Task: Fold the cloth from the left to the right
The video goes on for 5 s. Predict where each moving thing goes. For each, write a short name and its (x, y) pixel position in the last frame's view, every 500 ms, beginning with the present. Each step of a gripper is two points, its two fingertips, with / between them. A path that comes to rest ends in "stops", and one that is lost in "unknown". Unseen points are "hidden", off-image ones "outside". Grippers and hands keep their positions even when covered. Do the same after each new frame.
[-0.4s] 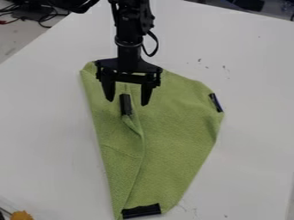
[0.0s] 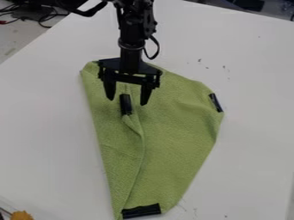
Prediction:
black robot gripper: (111, 100)/(143, 105) (103, 81)/(133, 85) (95, 62)/(122, 66) (95, 57)/(117, 60) (99, 60)/(115, 62) (104, 63)/(113, 64) (110, 65)/(116, 66) (120, 65)/(127, 66) (134, 80)/(142, 82) (138, 107)/(149, 109) (135, 118)/(164, 118)

